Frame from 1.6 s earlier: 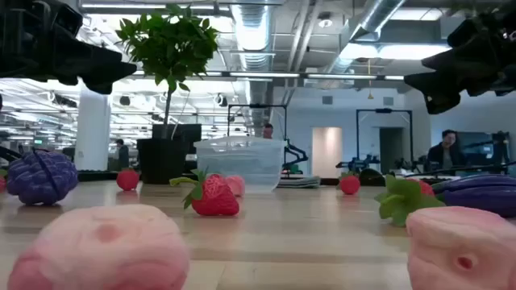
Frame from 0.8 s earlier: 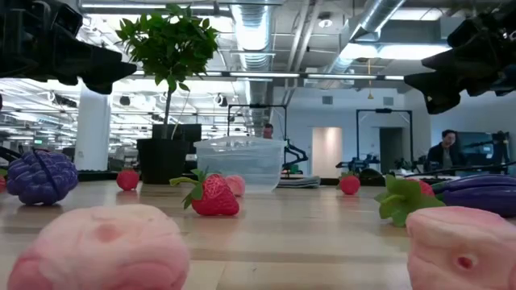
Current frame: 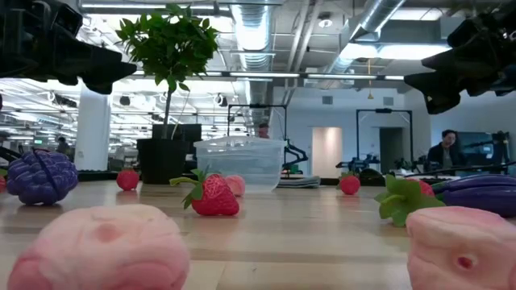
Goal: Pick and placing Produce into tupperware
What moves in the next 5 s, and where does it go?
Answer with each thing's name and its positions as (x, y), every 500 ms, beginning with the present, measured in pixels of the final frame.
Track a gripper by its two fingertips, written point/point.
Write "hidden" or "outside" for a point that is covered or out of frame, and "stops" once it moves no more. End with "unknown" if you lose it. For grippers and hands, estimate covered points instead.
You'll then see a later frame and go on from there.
robot's left gripper: (136, 70)/(122, 61) (136, 70)/(122, 61) (136, 70)/(122, 61) (136, 70)/(122, 61) (136, 70)/(122, 61) (136, 70)/(122, 62) (136, 69)/(123, 62) (137, 77)/(131, 51) (141, 84)/(140, 59) (137, 75)/(133, 48) (133, 49)/(122, 19)
robot's right gripper: (424, 66)/(406, 83) (424, 66)/(406, 83) (424, 66)/(406, 84) (424, 66)/(406, 83) (424, 66)/(406, 83) (424, 66)/(406, 83) (423, 25)/(406, 53) (427, 1)/(409, 33) (406, 30)/(397, 58) (406, 26)/(397, 54) outside/(401, 29)

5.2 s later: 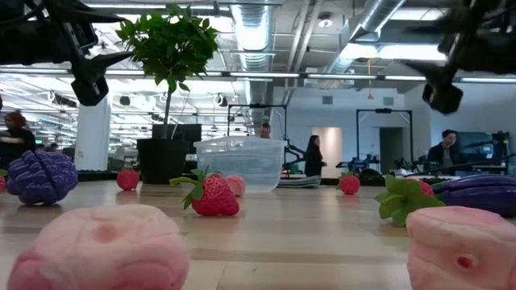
robot's left gripper: (134, 52)/(124, 22) (119, 84)/(113, 62) (134, 108)/(134, 88) (146, 104)/(155, 78) (115, 123)/(130, 112) (155, 115)/(166, 109) (149, 121)/(159, 116) (143, 124)/(153, 118) (124, 131)/(140, 126) (124, 135)/(147, 130) (115, 156)/(138, 156)
robot's right gripper: (401, 37)/(394, 65) (382, 40)/(380, 58) (382, 54)/(381, 68) (381, 38)/(379, 55) (382, 35)/(379, 57) stops

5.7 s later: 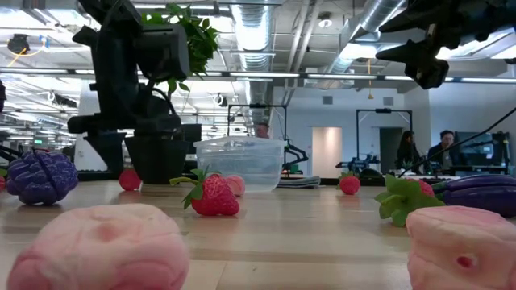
red toy strawberry: (131, 179) (132, 179) (133, 179) (133, 179) (133, 179) (132, 179) (132, 179) (133, 179) (135, 179) (148, 171) (169, 147)
robot's left gripper: (121, 175)/(142, 178) (130, 177)/(149, 178) (128, 179)/(146, 180) (127, 179)/(145, 180) (126, 179)/(144, 181) (121, 194)/(139, 198) (122, 192)/(140, 195) (125, 193)/(136, 195) (131, 188)/(142, 190) (145, 179)/(155, 179) (168, 156)/(177, 153)

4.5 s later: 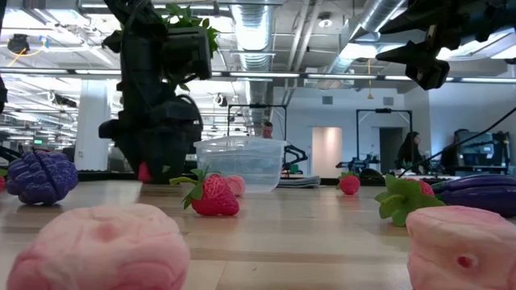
red toy strawberry: (148, 171) (169, 147) (203, 117) (226, 106) (234, 112) (237, 123) (240, 133) (240, 150) (240, 169) (239, 176) (239, 176)
robot's left gripper: (145, 179)/(155, 179) (168, 156)/(177, 153) (208, 117)/(216, 112) (229, 113)/(237, 109) (232, 116)/(240, 112) (237, 113)/(245, 109) (243, 141)/(252, 139) (239, 144)/(250, 142) (242, 130)/(254, 121) (205, 81)/(213, 76) (155, 88)/(164, 85)
robot's right gripper: (381, 34)/(378, 60) (381, 34)/(378, 60) (380, 34)/(378, 60) (379, 36)/(377, 61) (378, 37)/(377, 62) (376, 40)/(375, 64) (376, 39)/(376, 64) (376, 39)/(376, 64) (390, 72)/(392, 92) (390, 100)/(394, 113) (374, 142)/(381, 149)

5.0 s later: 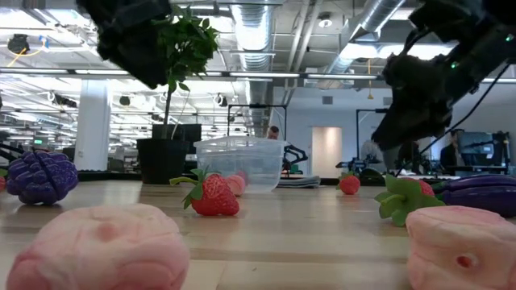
robot's left gripper: (155, 88)/(164, 85) (129, 99)/(138, 92) (128, 99)/(137, 93) (128, 99)/(137, 93) (126, 99)/(135, 92) stops
robot's right gripper: (374, 142)/(381, 149) (362, 158)/(375, 166) (353, 154)/(373, 167) (349, 152)/(370, 164) (337, 167)/(359, 174) (340, 181)/(363, 185) (345, 187)/(367, 191) (343, 186)/(362, 189) (343, 185)/(358, 188) stops

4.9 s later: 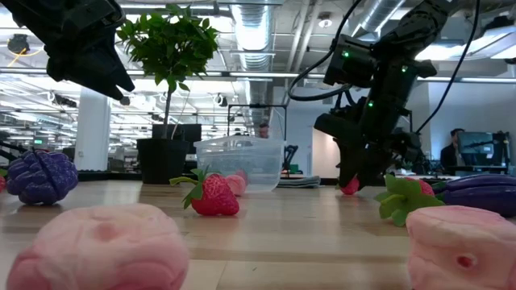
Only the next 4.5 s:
red toy strawberry: (348, 184) (342, 181) (325, 160) (314, 119) (296, 87) (271, 92) (248, 103) (235, 120) (236, 125) (236, 125)
robot's right gripper: (344, 185)/(358, 188) (337, 183)/(351, 186) (319, 159)/(332, 165) (310, 116)/(321, 125) (293, 84)/(302, 96) (274, 90)/(283, 102) (241, 100)/(251, 109) (229, 121)/(239, 127) (231, 122)/(242, 128) (231, 124)/(242, 130)

